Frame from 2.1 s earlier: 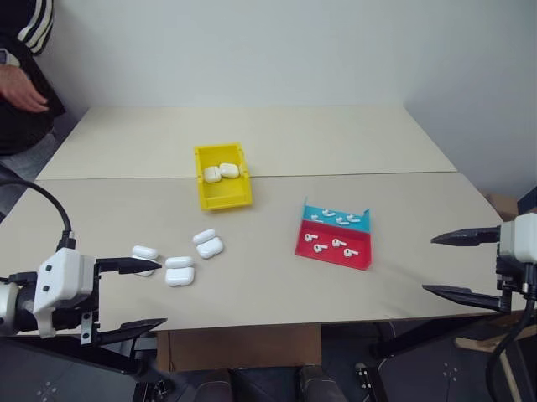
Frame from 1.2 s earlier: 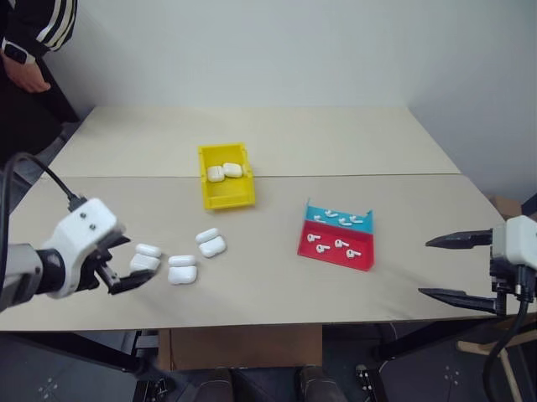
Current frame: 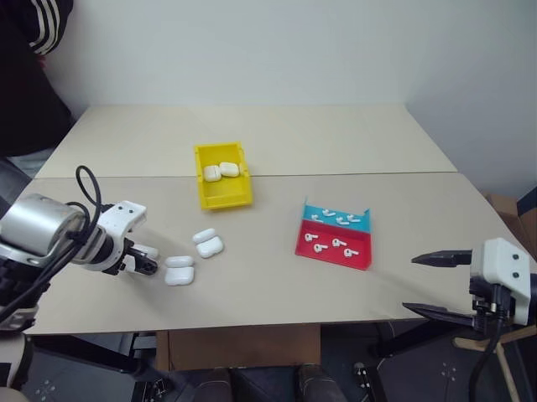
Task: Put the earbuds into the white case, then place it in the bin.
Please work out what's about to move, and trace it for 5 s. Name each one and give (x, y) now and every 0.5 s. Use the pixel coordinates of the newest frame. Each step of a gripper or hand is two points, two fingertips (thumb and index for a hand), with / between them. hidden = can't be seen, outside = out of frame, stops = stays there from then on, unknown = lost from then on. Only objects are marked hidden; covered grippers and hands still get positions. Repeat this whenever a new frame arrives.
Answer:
white earbud charging case: (143, 260) (143, 260) (144, 260) (153, 257) (189, 246) (226, 235) (242, 231) stops
left gripper: (128, 246)/(157, 268) (133, 251)/(161, 267) (133, 257)/(159, 267) (142, 257)/(165, 265) (183, 240)/(203, 260) (225, 224)/(240, 255) (243, 217)/(256, 252) stops
right gripper: (411, 260)/(402, 304) (412, 260)/(403, 303) (412, 260)/(402, 303) (408, 256)/(399, 298) (390, 242)/(385, 281) (371, 228)/(371, 265) (352, 225)/(352, 256) (351, 231)/(351, 256) (349, 238)/(349, 256) (349, 242)/(348, 256) (348, 246)/(348, 256)

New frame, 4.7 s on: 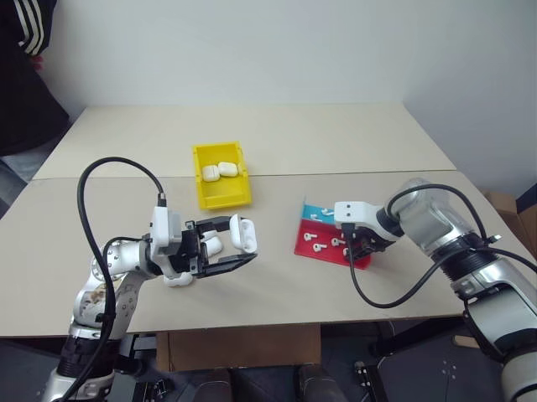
white earbud charging case: (243, 234) (243, 234) (243, 234) (254, 212) (260, 209) (261, 214) (262, 215) (263, 216) (247, 230) (232, 247) (232, 255)
white earbud: (350, 252) (350, 252) (352, 250) (350, 172) (311, 156) (275, 183) (268, 197) (268, 204) (252, 221) (238, 238) (237, 247)
left gripper: (245, 219)/(258, 255) (245, 219)/(258, 255) (245, 219)/(258, 253) (256, 197)/(271, 234) (262, 194)/(278, 234) (263, 199)/(279, 240) (264, 200)/(280, 242) (265, 201)/(281, 243) (250, 215)/(262, 254) (236, 232)/(246, 269) (236, 240)/(246, 276)
right gripper: (349, 244)/(348, 256) (347, 247)/(347, 255) (349, 245)/(348, 254) (347, 165)/(342, 178) (306, 147)/(302, 162) (269, 173)/(266, 188) (262, 188)/(260, 204) (264, 190)/(262, 207) (298, 185)/(294, 202) (329, 191)/(326, 204) (347, 209)/(346, 219)
human hand: (43, 60)/(41, 70) (42, 60)/(40, 70) (44, 59)/(42, 67) (41, 60)/(38, 69) (38, 62)/(36, 71) (37, 62)/(35, 72) (36, 63)/(35, 72) (36, 63)/(35, 72) (36, 63)/(35, 72) (34, 61)/(33, 70) (23, 62)/(21, 71)

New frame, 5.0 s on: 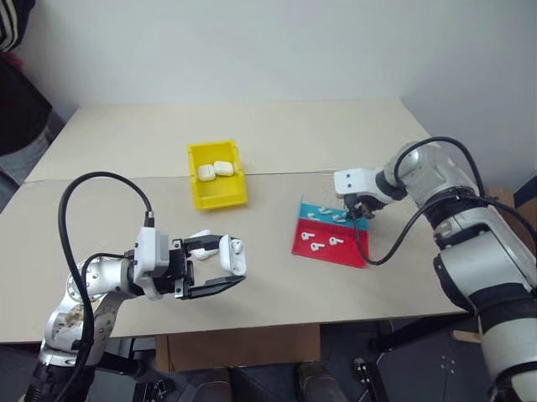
white earbud charging case: (232, 255) (233, 253) (233, 249) (232, 251) (232, 253) (232, 252) (232, 252) (232, 252) (236, 230) (258, 201) (265, 201)
white earbud: (237, 247) (237, 244) (237, 240) (236, 242) (235, 245) (235, 243) (236, 244) (236, 243) (240, 222) (265, 193) (272, 193)
white earbud: (352, 219) (347, 216) (346, 215) hidden hidden hidden hidden hidden (340, 148) (347, 102) (305, 154)
left gripper: (236, 240)/(246, 276) (237, 237)/(248, 274) (237, 233)/(248, 270) (236, 235)/(246, 272) (235, 238)/(245, 274) (235, 237)/(245, 272) (235, 237)/(245, 273) (235, 236)/(245, 272) (237, 215)/(251, 252) (261, 185)/(275, 226) (268, 185)/(281, 227)
right gripper: (347, 209)/(346, 219) (346, 209)/(344, 218) (343, 209)/(342, 218) (342, 210)/(341, 219) (340, 211)/(340, 220) (340, 212)/(340, 220) (339, 213)/(339, 220) (340, 213)/(340, 220) (339, 143)/(336, 152) (345, 96)/(338, 113) (304, 147)/(299, 165)
human hand: (23, 62)/(21, 71) (4, 84)/(2, 90) (3, 66)/(2, 73) outside outside outside outside outside outside (4, 68)/(4, 76) (8, 66)/(7, 75)

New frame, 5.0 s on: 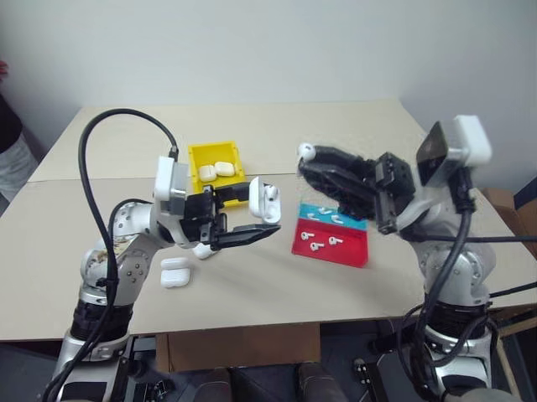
white earbud charging case: (265, 201) (266, 201) (267, 203) (268, 205) (268, 207) (268, 209) (269, 211) (271, 211) (273, 212) (263, 191) (238, 162)
white earbud: (305, 154) (285, 190) (277, 203) (276, 206) (275, 214) (275, 217) (276, 218) (277, 219) hidden hidden hidden
left gripper: (268, 185)/(281, 227) (268, 185)/(282, 226) (269, 187)/(284, 228) (270, 190)/(284, 231) (270, 192)/(283, 233) (271, 193)/(283, 233) (271, 196)/(284, 234) (272, 196)/(285, 234) (272, 196)/(284, 233) (259, 176)/(275, 211) (230, 157)/(250, 175)
right gripper: (304, 147)/(299, 165) (284, 182)/(279, 200) (277, 196)/(271, 213) (276, 199)/(271, 216) (282, 199)/(279, 222) (268, 190)/(264, 207) (248, 180)/(245, 187) (254, 193)/(251, 199) (270, 197)/(267, 202) (308, 171)/(306, 176) (339, 170)/(338, 174)

